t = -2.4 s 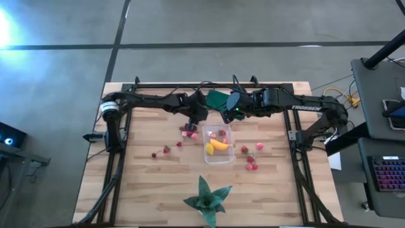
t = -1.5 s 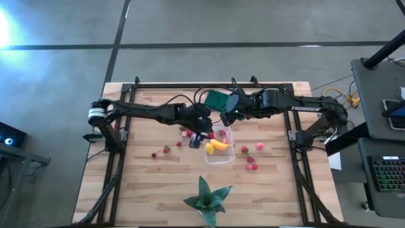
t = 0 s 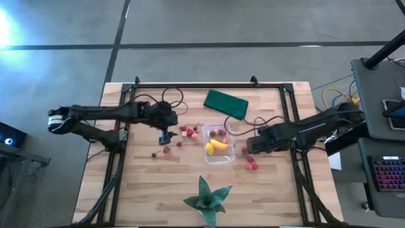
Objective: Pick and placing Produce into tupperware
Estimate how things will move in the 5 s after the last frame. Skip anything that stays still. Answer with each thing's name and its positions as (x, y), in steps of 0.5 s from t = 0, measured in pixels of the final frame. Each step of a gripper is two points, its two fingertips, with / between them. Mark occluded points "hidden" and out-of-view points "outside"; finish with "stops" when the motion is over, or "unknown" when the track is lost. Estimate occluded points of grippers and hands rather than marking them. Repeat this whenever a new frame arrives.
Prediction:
robot's left gripper: (177, 123)/(177, 133) (177, 118)/(178, 128) (178, 114)/(180, 124) (178, 113)/(179, 124) (177, 113)/(179, 124) (173, 115)/(174, 125) (168, 119)/(171, 129) (163, 132)/(163, 142) (150, 143)/(156, 150) (149, 150)/(154, 158) (153, 147)/(157, 154)
robot's right gripper: (257, 150)/(268, 149) (259, 144)/(270, 146) (256, 145)/(266, 147) (256, 146)/(264, 147) (251, 144)/(257, 145) (234, 134)/(238, 133) (217, 139)/(225, 135) (217, 129)/(228, 124) (221, 125)/(231, 119) stops

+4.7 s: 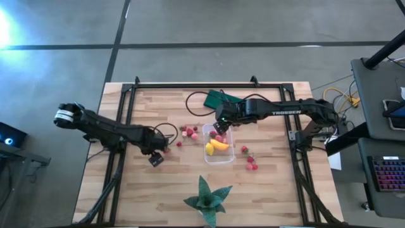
robot's left gripper: (151, 150)/(156, 158) (155, 147)/(158, 153) (157, 142)/(160, 149) (153, 139)/(158, 145) (157, 141)/(155, 149) (156, 141)/(153, 148) (154, 142)/(151, 149) (155, 142)/(153, 148) (156, 143)/(155, 147) (158, 138)/(157, 140) (192, 127)/(191, 130)
robot's right gripper: (222, 123)/(232, 116) (222, 123)/(232, 117) (223, 123)/(233, 117) (223, 123)/(233, 117) (232, 132)/(238, 122) (241, 129)/(248, 119) (244, 126)/(253, 119) stops

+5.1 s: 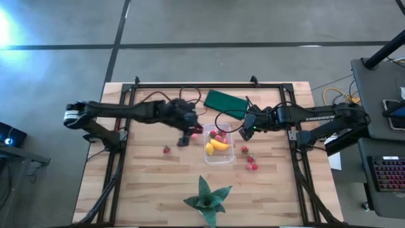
dark red cherry: (199, 129) (205, 132) (211, 135) stops
robot's left gripper: (203, 128)/(203, 131) (215, 133)/(215, 138) (205, 132)/(205, 141) (168, 132)/(172, 141) (165, 135)/(169, 143) (163, 135)/(167, 143) stops
robot's right gripper: (243, 127)/(252, 120) (244, 122)/(255, 116) (252, 118)/(263, 112) (256, 119)/(267, 113) (257, 131)/(267, 123) (246, 149)/(253, 143) (245, 154)/(253, 146) (241, 155)/(249, 147) (241, 153)/(247, 147) (241, 152)/(247, 148) (240, 150)/(244, 147)

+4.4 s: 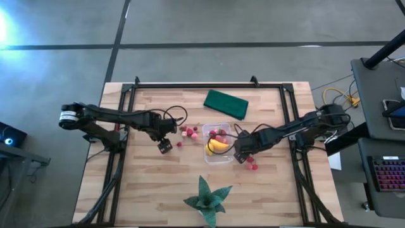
robot's left gripper: (162, 136)/(166, 144) (162, 136)/(166, 144) (162, 136)/(166, 144) (164, 138)/(167, 146) (163, 143)/(166, 151) (164, 145)/(167, 153) (166, 145)/(169, 153) (167, 147)/(169, 151) (193, 132)/(194, 137) (213, 133)/(213, 140) (202, 125)/(202, 137)
robot's right gripper: (241, 152)/(247, 147) (240, 150)/(244, 147) (236, 147)/(240, 144) (220, 140)/(224, 134) (222, 137)/(229, 127) (233, 125)/(242, 115) (244, 122)/(255, 114) (248, 123)/(258, 116) (250, 121)/(261, 114) (250, 130)/(260, 124) (257, 146)/(265, 139)

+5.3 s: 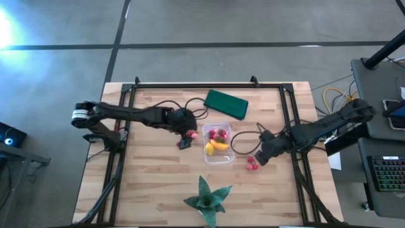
red strawberry: (251, 159) hidden hidden hidden hidden hidden (227, 135) hidden (223, 136) stops
robot's left gripper: (192, 126)/(194, 138) (180, 130)/(183, 141) (178, 131)/(181, 142) (177, 131)/(181, 142) (177, 131)/(181, 142) (177, 131)/(181, 142) (176, 132)/(180, 142) (168, 137)/(174, 146) (177, 139)/(180, 149) (180, 141)/(181, 149) (182, 143)/(182, 147)
robot's right gripper: (257, 157)/(266, 150) (250, 162)/(260, 156) (245, 162)/(256, 157) (245, 161)/(254, 158) (248, 160)/(253, 157) (248, 155)/(253, 153) (229, 134)/(234, 131) (219, 134)/(225, 128) (230, 117)/(239, 109) (253, 102)/(265, 97) (255, 103)/(266, 98)

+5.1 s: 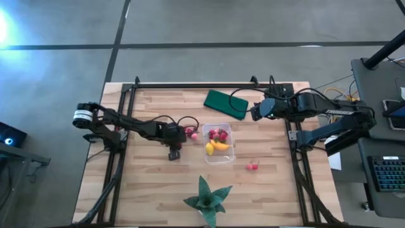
robot's left gripper: (182, 143)/(182, 146) (192, 135)/(192, 138) (212, 136)/(212, 139) (209, 129)/(208, 139) (188, 128)/(190, 137) (185, 130)/(186, 139) stops
robot's right gripper: (255, 103)/(266, 98) (255, 103)/(266, 99) (254, 107)/(265, 103) (253, 113)/(264, 109) (259, 153)/(264, 144) (263, 166)/(267, 157) (259, 170)/(261, 160) (254, 173)/(255, 163) (253, 173)/(254, 165) stops

